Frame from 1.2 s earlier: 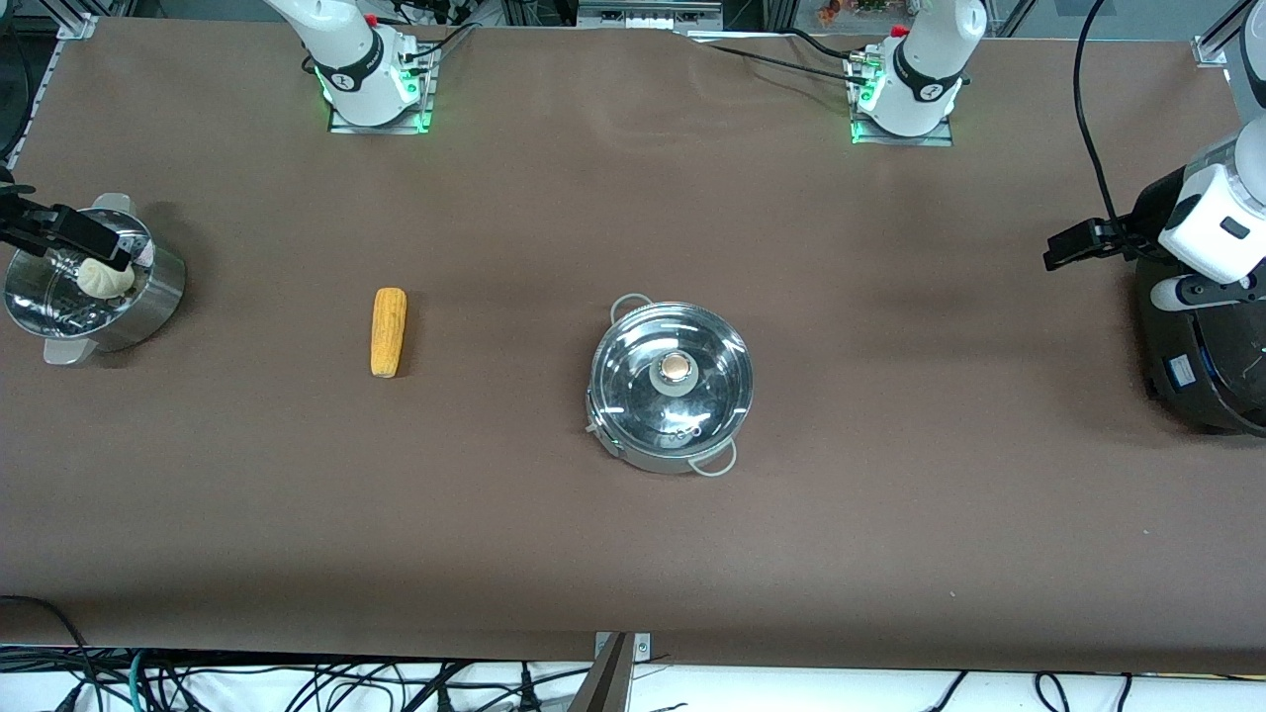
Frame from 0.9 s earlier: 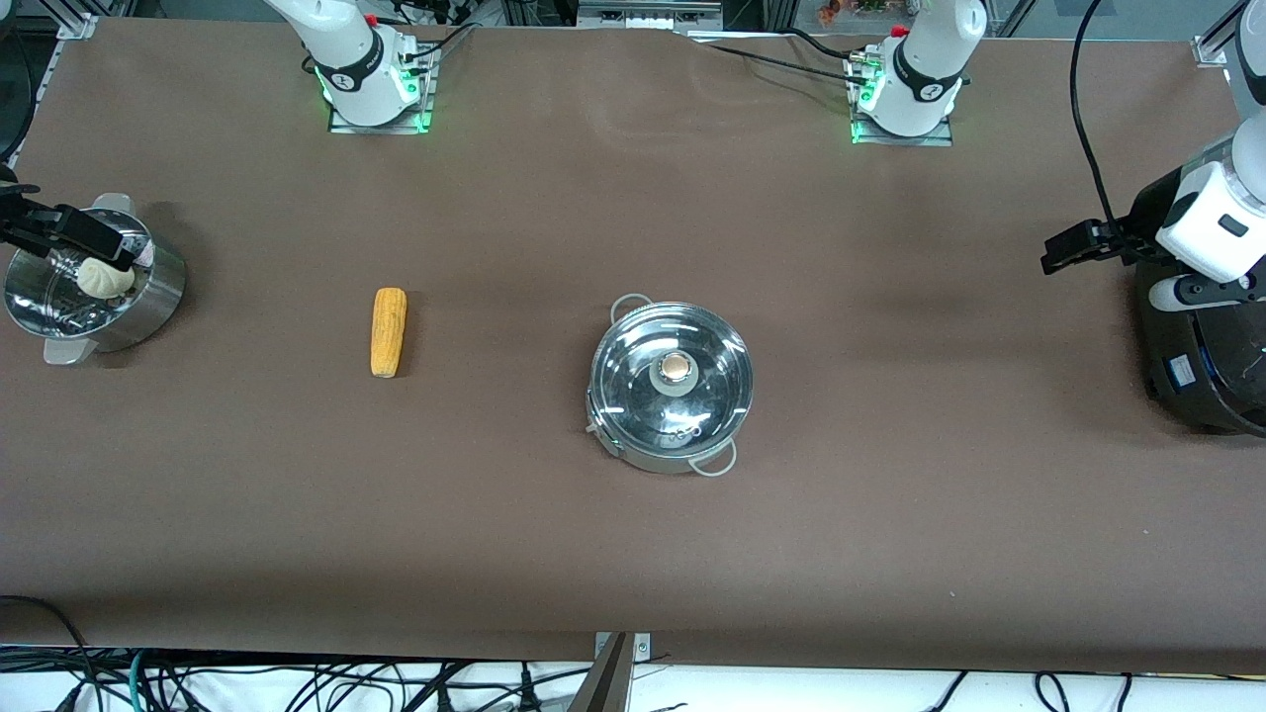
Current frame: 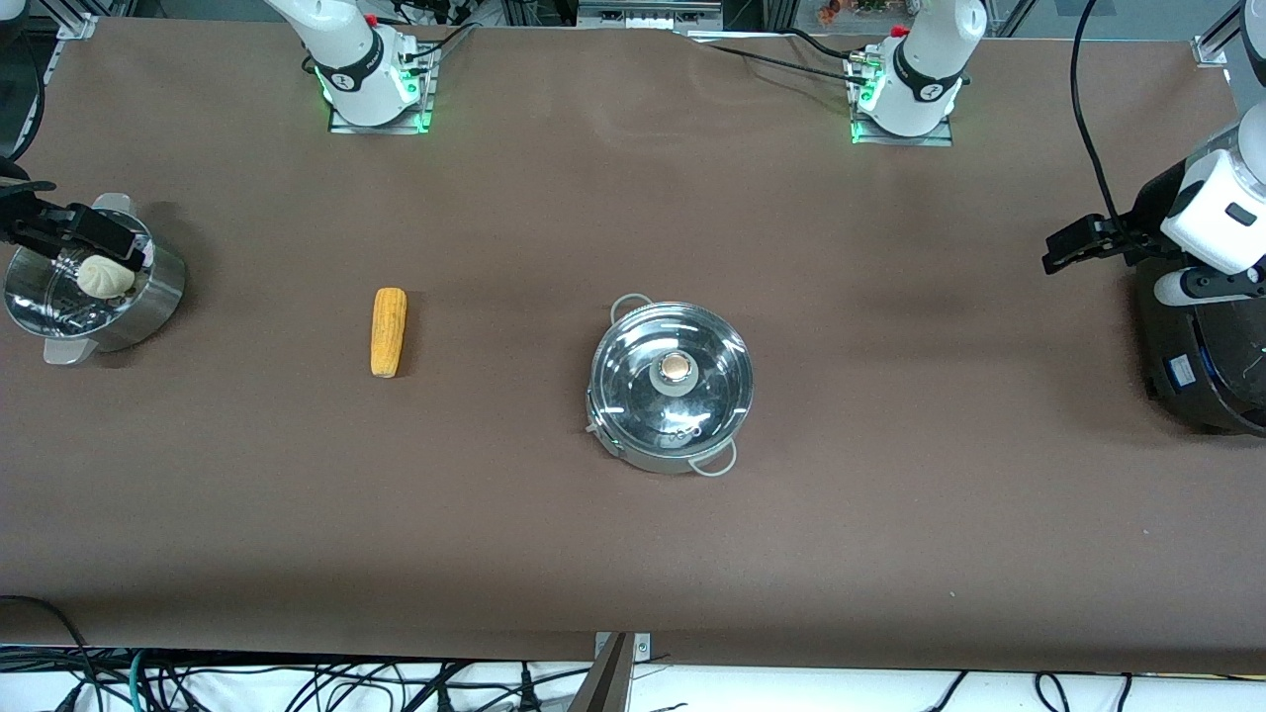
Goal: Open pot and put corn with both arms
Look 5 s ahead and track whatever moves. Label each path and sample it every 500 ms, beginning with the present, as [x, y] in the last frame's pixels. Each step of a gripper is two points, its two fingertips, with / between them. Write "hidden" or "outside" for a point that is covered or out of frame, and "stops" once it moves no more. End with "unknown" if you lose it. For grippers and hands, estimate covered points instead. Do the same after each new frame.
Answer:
yellow corn cob: [388, 332] [388, 332] [388, 332] [388, 332] [388, 332] [388, 332] [388, 332] [371, 338] [360, 339] [397, 334] [552, 333]
glass pot lid with knob: [672, 378] [672, 378] [672, 378] [672, 378] [672, 378] [672, 378] [672, 378] [672, 378] [720, 368] [813, 353] [966, 342]
robot's left gripper: [1047, 266]/[1122, 258] [1041, 266]/[1115, 258] [947, 275]/[1018, 264] [706, 328]/[770, 310] [654, 369]/[711, 347] [649, 377]/[703, 355] [651, 380]/[698, 362] [658, 379]/[687, 367] [668, 374]/[698, 361] [821, 346]/[857, 335] [988, 336]/[1022, 332]
robot's right gripper: [63, 252]/[138, 264] [77, 253]/[152, 262] [109, 244]/[181, 252] [254, 278]/[315, 283] [335, 322]/[386, 328] [353, 333]/[402, 336] [372, 326]/[401, 327] [369, 338]/[387, 338] [331, 337]/[351, 337] [382, 323]/[400, 324] [552, 322]/[570, 322]

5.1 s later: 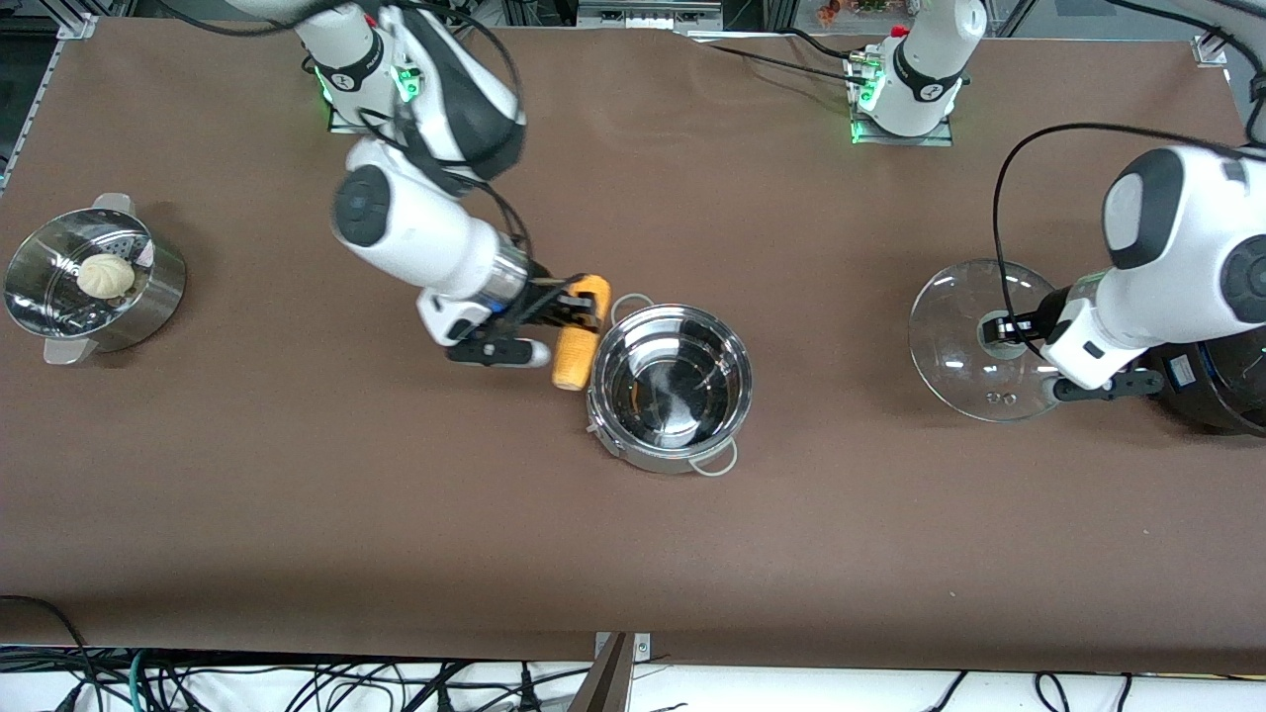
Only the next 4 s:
yellow corn cob: [580, 332] [664, 378] [684, 388] stops
glass pot lid with knob: [993, 340] [940, 341] [928, 352] stops
robot's left gripper: [987, 336]/[1020, 333] [935, 335]/[963, 333] [924, 347]/[951, 345] [950, 348]/[1003, 346] [1035, 299]/[1105, 297] [1077, 260]/[1155, 258] [1065, 256]/[1143, 254] [1064, 256]/[1142, 254] unknown
robot's right gripper: [579, 330]/[597, 330] [667, 379]/[684, 380] [676, 383]/[700, 385] [672, 379]/[720, 380] [584, 361]/[642, 360] [424, 327]/[489, 330] [194, 259]/[266, 269] [70, 251]/[144, 259] unknown

